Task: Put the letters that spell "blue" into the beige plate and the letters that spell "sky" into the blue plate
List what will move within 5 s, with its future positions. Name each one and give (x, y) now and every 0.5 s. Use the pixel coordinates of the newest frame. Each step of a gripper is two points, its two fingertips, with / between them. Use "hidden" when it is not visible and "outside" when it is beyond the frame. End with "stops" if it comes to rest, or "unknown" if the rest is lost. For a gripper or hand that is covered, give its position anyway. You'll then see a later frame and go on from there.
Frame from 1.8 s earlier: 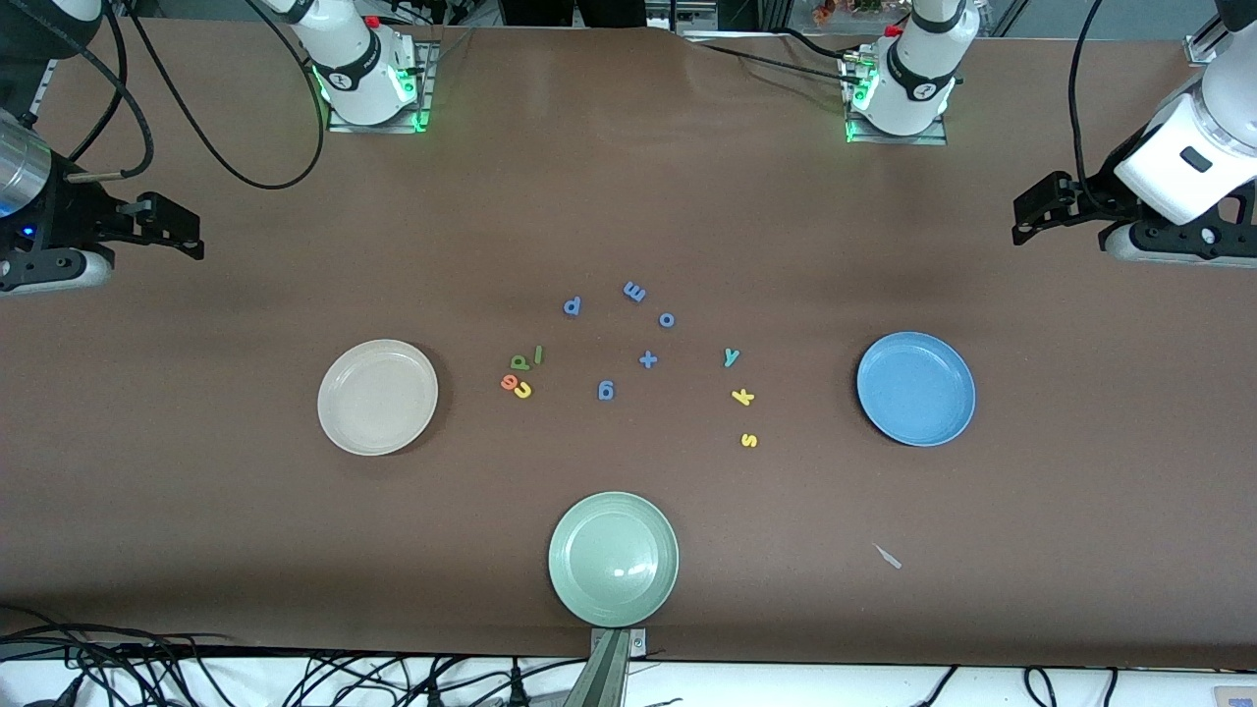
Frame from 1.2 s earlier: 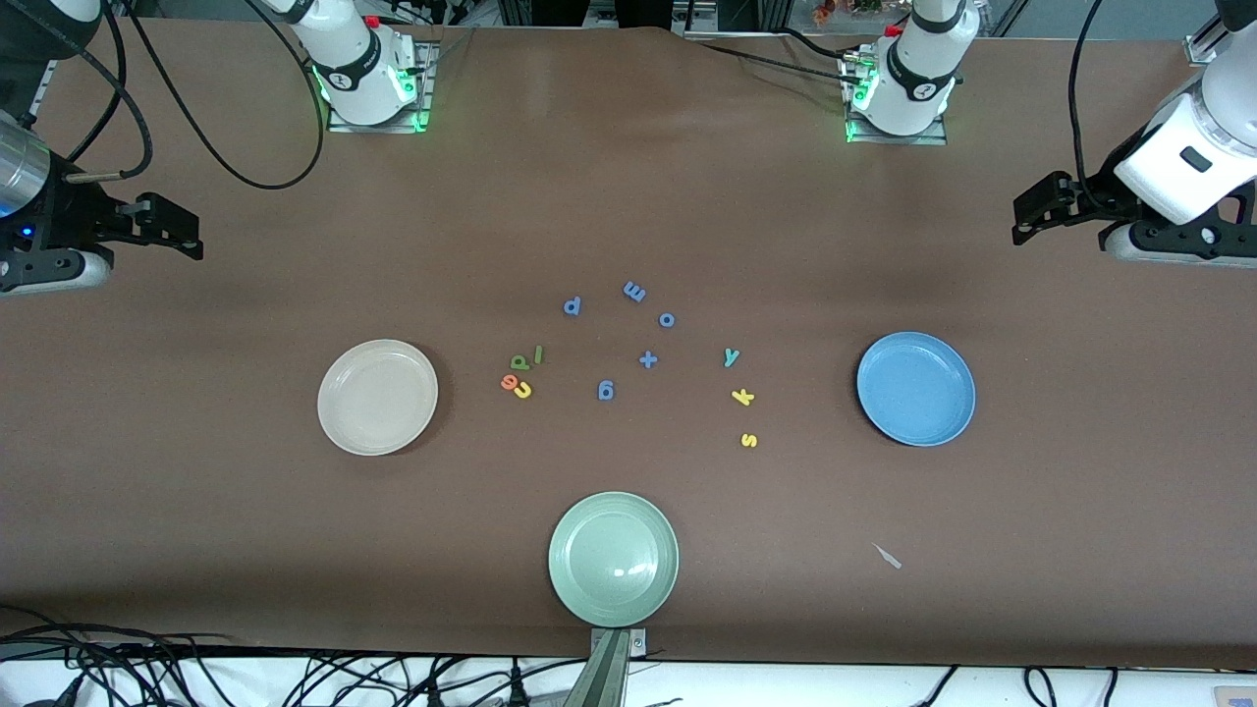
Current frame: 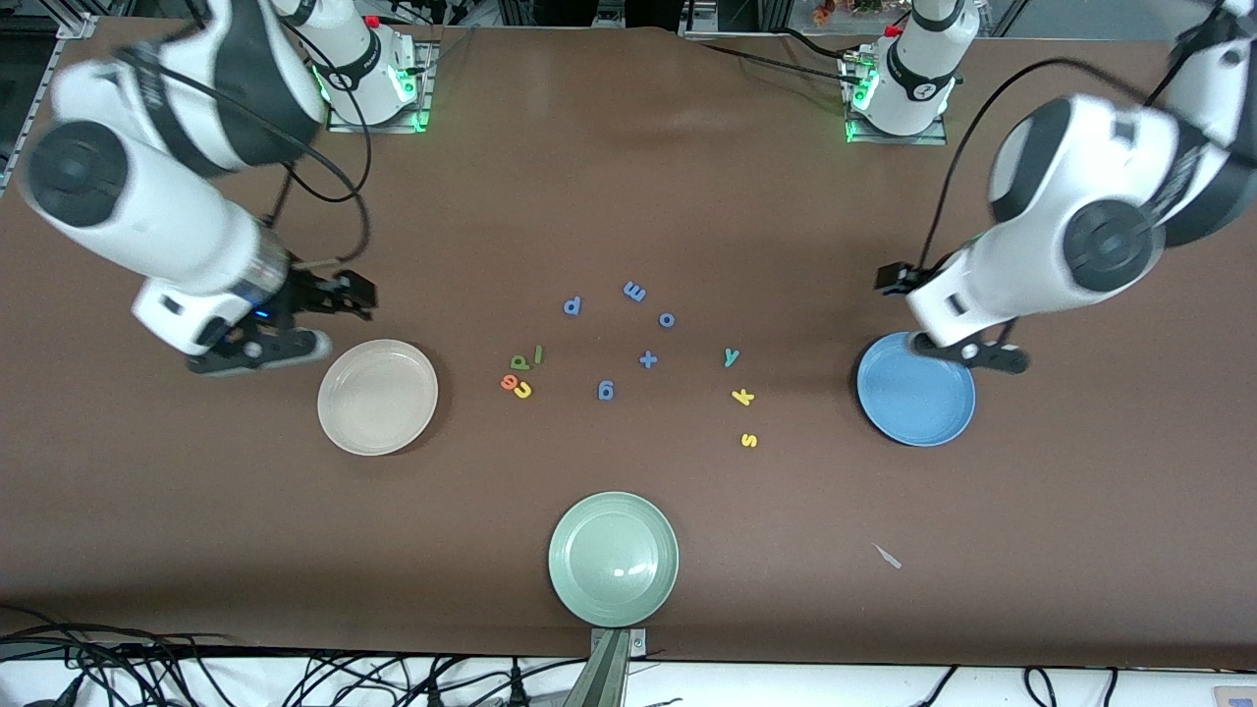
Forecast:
yellow letter u: (522, 391) (522, 391) (522, 391) hidden hidden hidden hidden hidden (397, 389) hidden (397, 389)
robot's left gripper: (885, 289)/(950, 302) (789, 361)/(846, 351) (739, 409)/(774, 373) (724, 404)/(751, 373) (735, 400)/(744, 390) (756, 398)/(765, 388) (884, 379)/(898, 373) (898, 367)/(931, 357) (805, 365)/(860, 357) (748, 423)/(801, 426) (731, 439)/(782, 449)
robot's right gripper: (298, 326)/(367, 315) (421, 367)/(479, 359) (490, 397)/(541, 381) (510, 397)/(555, 377) (509, 397)/(549, 378) (516, 397)/(538, 386) (504, 400)/(517, 393) (412, 402)/(425, 395) (377, 396)/(409, 382) (435, 382)/(474, 373) (496, 379)/(532, 376)

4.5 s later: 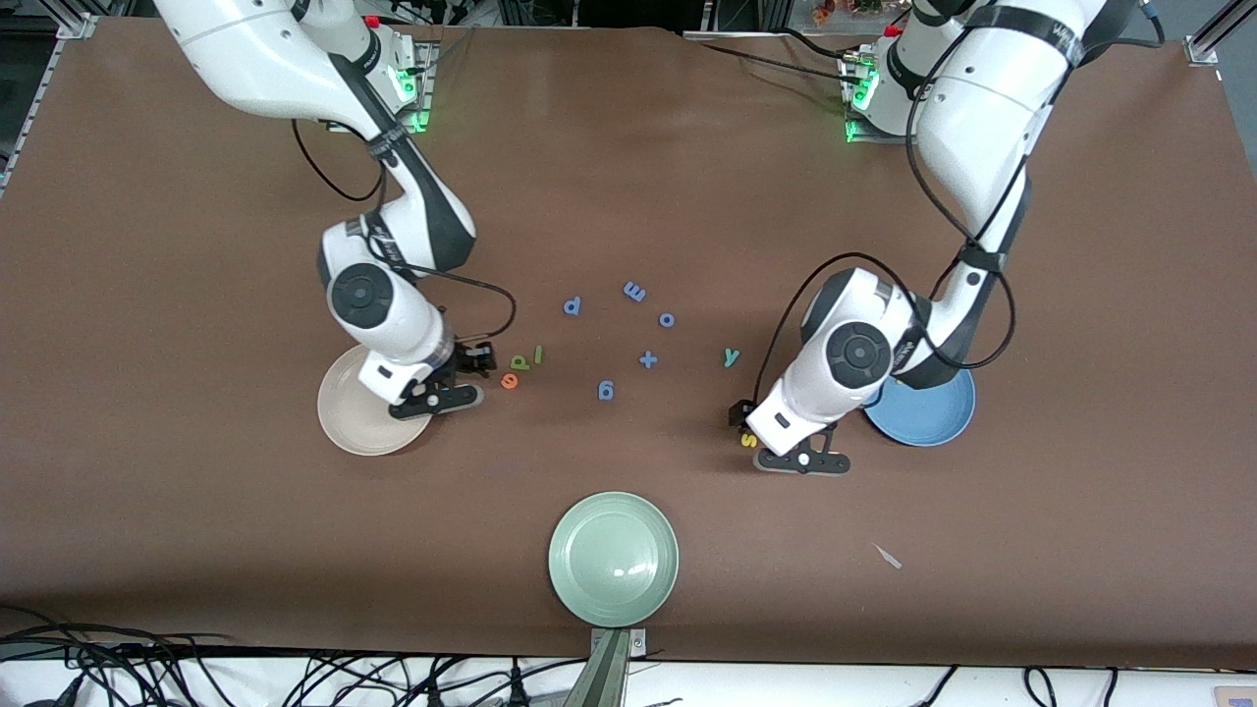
orange letter e: (509, 381) hidden hidden hidden hidden (393, 391) (393, 391) (393, 391) (393, 391) (393, 391) hidden
yellow letter s: (748, 440) hidden hidden hidden hidden hidden hidden hidden (886, 373) stops
robot's left gripper: (743, 425)/(796, 430) (731, 439)/(783, 449) (733, 437)/(783, 448) (743, 438)/(769, 443) (759, 444)/(775, 447) (860, 390)/(876, 393) (894, 368)/(918, 371) (826, 358)/(881, 362) (741, 349)/(793, 338) (762, 367)/(813, 353) (762, 370)/(813, 356)
robot's right gripper: (444, 382)/(482, 374) (497, 380)/(533, 377) (498, 383)/(522, 381) (469, 391)/(485, 388) (377, 396)/(395, 391) (376, 393)/(411, 384) (456, 368)/(491, 364) (492, 360)/(525, 360) (498, 359)/(530, 359) (506, 361)/(520, 361) (441, 381)/(455, 378)

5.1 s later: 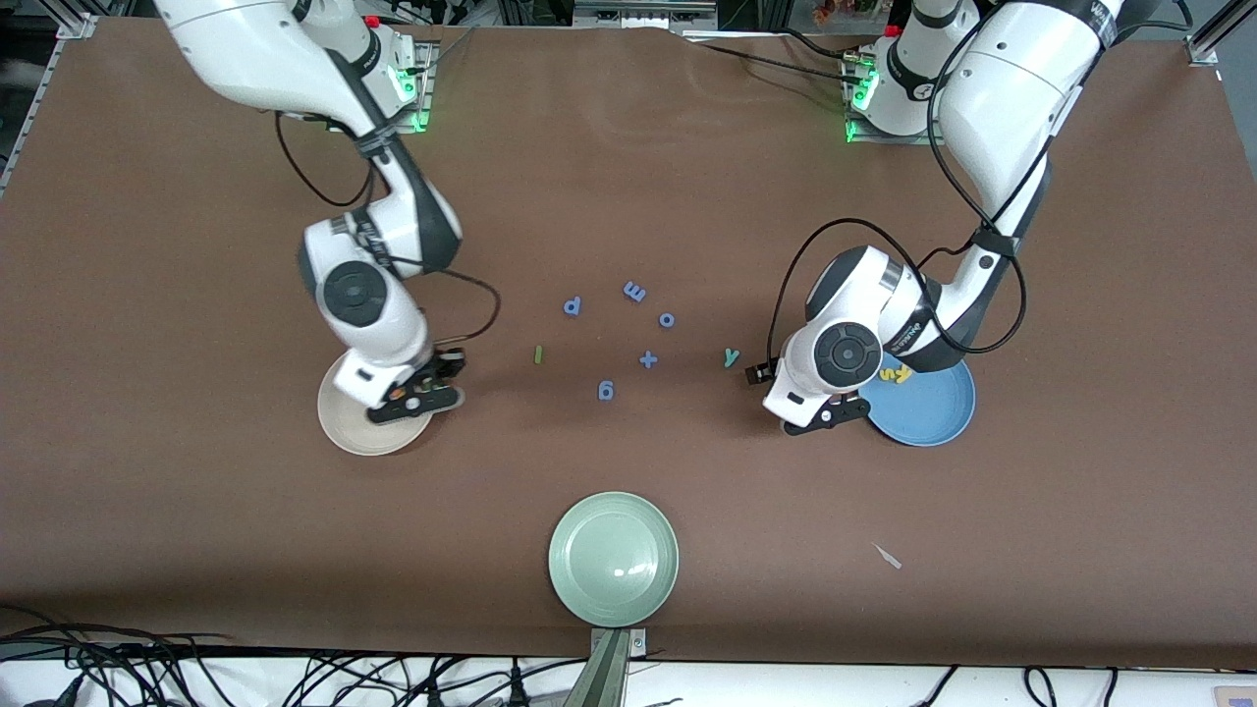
robot's left gripper: (762, 370)/(812, 356) (730, 361)/(782, 351) (699, 345)/(751, 354) (698, 346)/(745, 360) (707, 343)/(746, 358) (714, 347)/(737, 356) (724, 352)/(736, 357) (762, 356)/(775, 362) (878, 359)/(891, 367) (887, 352)/(920, 373) (886, 346)/(934, 376)
robot's right gripper: (427, 385)/(442, 381) (371, 395)/(386, 390) (375, 391)/(403, 383) (395, 390)/(430, 382) (490, 359)/(525, 359) (521, 351)/(554, 354) (533, 353)/(543, 354) (495, 364)/(500, 364) (373, 393)/(379, 391) (371, 388)/(377, 386) (377, 381)/(386, 379)

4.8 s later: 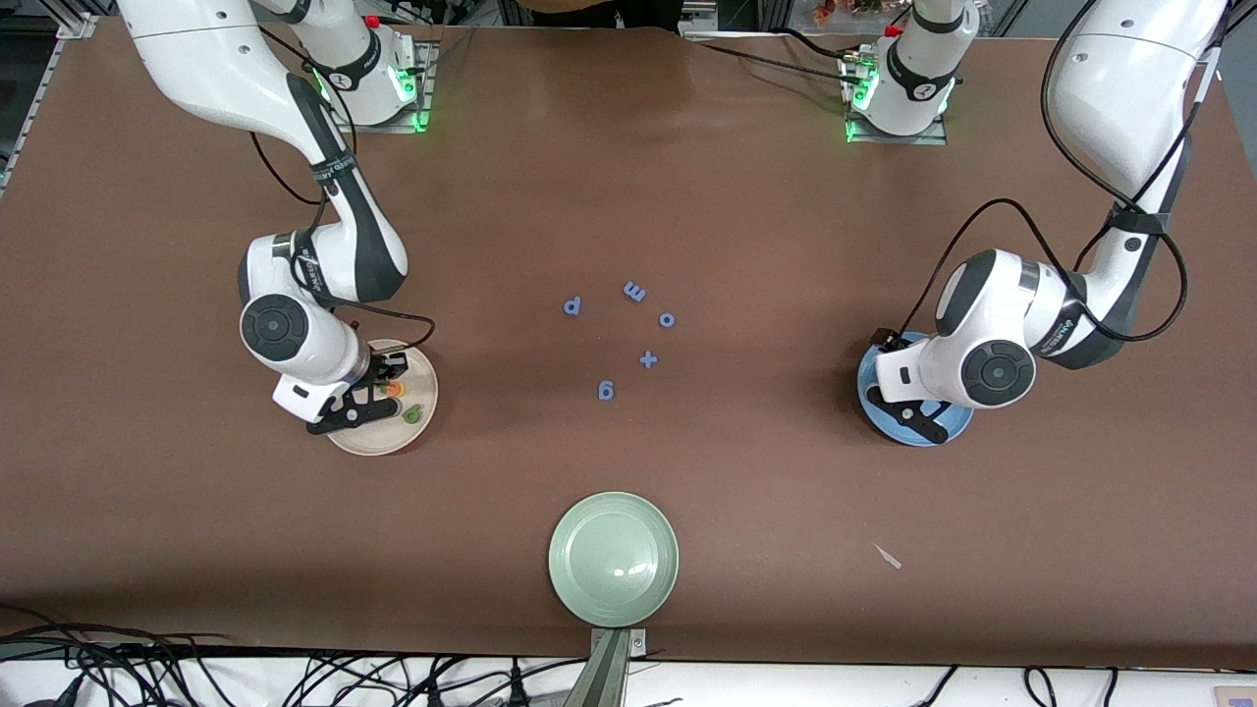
robot's left gripper: (885, 345)/(932, 375) (897, 348)/(948, 379) (907, 346)/(965, 378) (924, 295)/(992, 325) (1009, 271)/(1091, 294) (1035, 261)/(1114, 273) (1031, 253)/(1110, 265) (1031, 252)/(1110, 263) (1035, 247)/(1114, 259) stops
robot's right gripper: (377, 382)/(384, 380) (369, 383)/(394, 377) (360, 389)/(389, 382) (285, 345)/(351, 329) (230, 296)/(303, 281) (212, 268)/(288, 253) (209, 268)/(285, 254) (199, 267)/(276, 252) (181, 257)/(261, 243) stops

